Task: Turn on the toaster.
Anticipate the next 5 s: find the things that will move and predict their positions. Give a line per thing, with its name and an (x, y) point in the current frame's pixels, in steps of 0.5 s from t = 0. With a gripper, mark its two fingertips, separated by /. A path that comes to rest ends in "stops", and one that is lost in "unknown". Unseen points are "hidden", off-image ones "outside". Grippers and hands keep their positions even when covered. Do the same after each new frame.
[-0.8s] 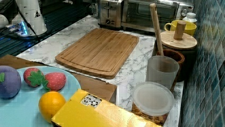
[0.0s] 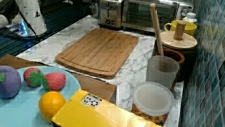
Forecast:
black toaster lever: (108, 7) (108, 7) (108, 7) (108, 7) (108, 7) (108, 8) (108, 9) (108, 10) (108, 12) (108, 14) (108, 14)
robot gripper: outside outside outside outside (103, 4)/(105, 4) (104, 5)/(106, 5) (104, 7)/(106, 7) (104, 9)/(107, 9) (104, 11)/(107, 11) (104, 13)/(107, 13) (104, 14)/(107, 14)

